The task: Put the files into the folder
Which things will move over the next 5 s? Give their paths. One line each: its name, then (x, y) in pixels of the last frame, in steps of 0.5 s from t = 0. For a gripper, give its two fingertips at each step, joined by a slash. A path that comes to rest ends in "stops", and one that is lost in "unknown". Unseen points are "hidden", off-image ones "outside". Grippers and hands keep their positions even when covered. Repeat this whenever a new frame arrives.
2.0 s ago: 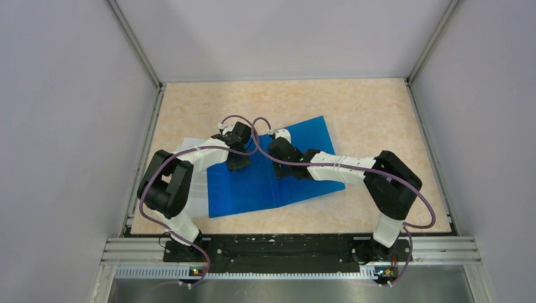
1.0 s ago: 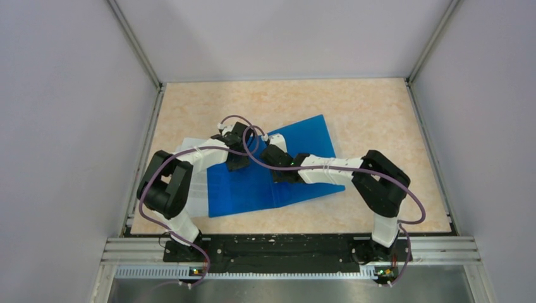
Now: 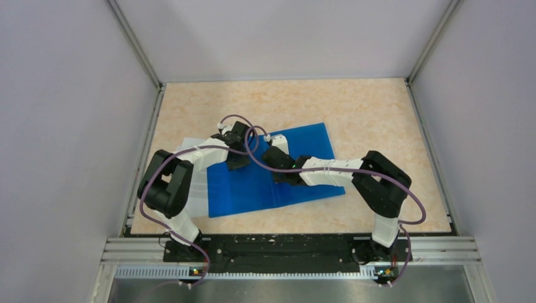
robot's left gripper: (236, 169)/(243, 166) (236, 168)/(243, 166) (235, 167)/(242, 165) (235, 167)/(242, 165) (236, 166)/(243, 164) (238, 164)/(246, 162) (242, 164)/(250, 162) (237, 152)/(247, 149) (224, 145)/(237, 141) stops
robot's right gripper: (277, 174)/(278, 174) (278, 174)/(278, 174) (279, 175)/(279, 175) (280, 175)/(280, 174) (281, 173)/(282, 173) (276, 166)/(285, 164) (286, 164)/(290, 164) (274, 175)/(276, 175) (272, 157)/(273, 157) (271, 153)/(274, 153) (278, 149)/(287, 148)

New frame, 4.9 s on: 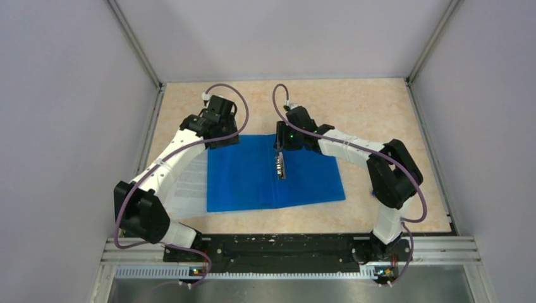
blue folder: (273, 172) (273, 172) (275, 171) (290, 162) (302, 153) stops
robot's left gripper: (222, 145)/(235, 142) (219, 144)/(233, 141) (218, 147)/(232, 144) (214, 151)/(227, 146) (198, 155)/(211, 147) (169, 160)/(186, 143) (163, 172)/(179, 155) (167, 179)/(182, 162) (171, 179)/(185, 162) (176, 178)/(190, 161) (182, 176)/(196, 160)
robot's right gripper: (275, 147)/(284, 146) (279, 162)/(286, 161) (282, 163)/(284, 163) (296, 154)/(298, 154) (311, 146)/(314, 146) (297, 138)/(317, 139) (229, 153)/(247, 150) (215, 168)/(234, 165) (212, 171)/(231, 169) (205, 170)/(223, 169) (199, 168)/(216, 168)

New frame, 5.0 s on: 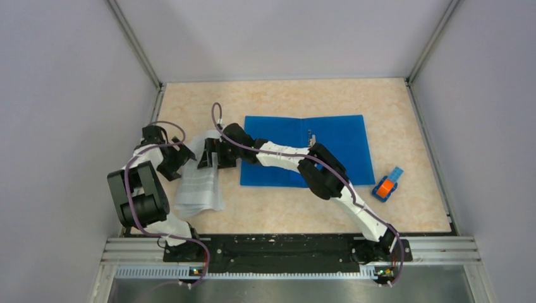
stack of printed white papers: (200, 175) (210, 171) (219, 143) (236, 127) (249, 117) (256, 115) (259, 115) (261, 112) (265, 110) (272, 110) (274, 106)
robot's left gripper: (182, 176)/(196, 160) (191, 176)/(203, 162) (180, 145)/(195, 129) (198, 109)/(208, 100) (227, 104)/(231, 103) (241, 107)/(242, 107) (248, 109)/(249, 108) (250, 109)/(250, 109) (254, 114)/(254, 114) (251, 117)/(251, 117) (251, 104)/(251, 104)
robot's right gripper: (199, 168)/(216, 168) (212, 164)/(214, 164) (219, 137)/(220, 137) (239, 105)/(239, 105) (251, 109)/(251, 109) (258, 109)/(258, 109) (262, 109)/(262, 109) (279, 107)/(289, 103) (293, 114)/(295, 96) (299, 121)/(289, 100) (294, 125)/(282, 106)

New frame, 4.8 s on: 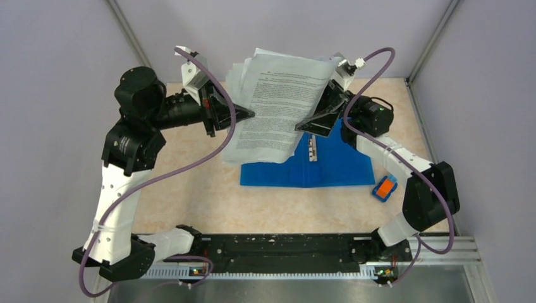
stack of printed white papers: (274, 108) (273, 101) (273, 102) (276, 119) (277, 130) (276, 133) (274, 136) (274, 136) (275, 136) (277, 126) (280, 122)
robot's left gripper: (254, 111)/(254, 111) (245, 96)/(245, 96) (250, 102)/(250, 102) (256, 120)/(256, 120) (261, 131)/(261, 131) (262, 128)/(264, 130) (255, 135)/(264, 140) (252, 132)/(262, 137) (260, 136)/(264, 139) (265, 127)/(265, 127) (266, 117)/(266, 117)
robot's right gripper: (295, 125)/(281, 104) (289, 112)/(288, 110) (277, 95)/(277, 95) (287, 120)/(287, 120) (294, 127)/(298, 125) (290, 130)/(295, 127) (288, 131)/(293, 128) (285, 134)/(292, 130) (285, 135)/(292, 132) (287, 130)/(295, 124) (295, 125)/(300, 113)

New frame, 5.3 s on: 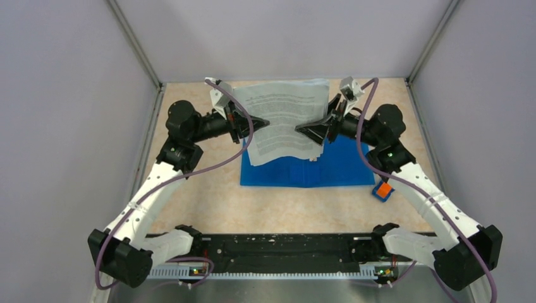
blue folder: (306, 151) (306, 151) (306, 151) (306, 151) (306, 151) (306, 151) (306, 151) (304, 151) (299, 152) (291, 154) (276, 166)
stack of printed white papers: (282, 121) (272, 120) (276, 121) (281, 115) (294, 118) (317, 132) (337, 140) (345, 148) (337, 148) (328, 150) (314, 156)
robot's left gripper: (269, 120)/(269, 120) (258, 123)/(258, 123) (262, 118)/(262, 118) (265, 115)/(265, 115) (276, 111)/(276, 111) (310, 127)/(310, 127) (327, 135)/(327, 135) (323, 136)/(324, 136) (309, 134)/(315, 134) (297, 139)/(303, 140) (280, 151)/(284, 151)
robot's right gripper: (296, 126)/(300, 116) (300, 134)/(308, 109) (300, 137)/(303, 110) (298, 116)/(302, 105) (308, 112)/(309, 112) (338, 128)/(338, 128) (355, 136)/(355, 136) (362, 138)/(362, 138) (356, 141)/(356, 141) (345, 144)/(345, 144) (325, 149)/(325, 149)

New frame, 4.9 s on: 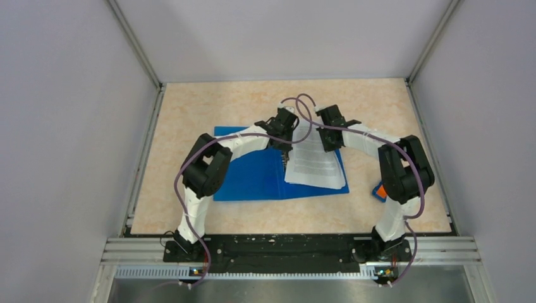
blue folder: (278, 162) (271, 173) (271, 173) (271, 174) (271, 174) (271, 175) stops
stack of printed white papers: (315, 155) (311, 151) (308, 134) (289, 131) (286, 139) (300, 158) (307, 164) (307, 163) (303, 161) (301, 161) (300, 167)
robot's left gripper: (284, 147)/(289, 148) (270, 152)/(278, 153) (244, 148)/(249, 147) (242, 158)/(245, 158) (242, 158)/(245, 158) (243, 157)/(245, 156) (244, 155)/(246, 154) (245, 154)/(247, 154) (247, 149)/(249, 148) (245, 143)/(248, 143) (247, 144)/(252, 143)
robot's right gripper: (329, 148)/(329, 148) (325, 144)/(325, 144) (314, 130)/(315, 130) (291, 127)/(291, 127) (292, 131)/(293, 131) (318, 153)/(319, 153) (324, 157)/(324, 157) (322, 157)/(322, 157) (317, 154)/(317, 154) (310, 152)/(310, 152) (308, 164)/(308, 164)

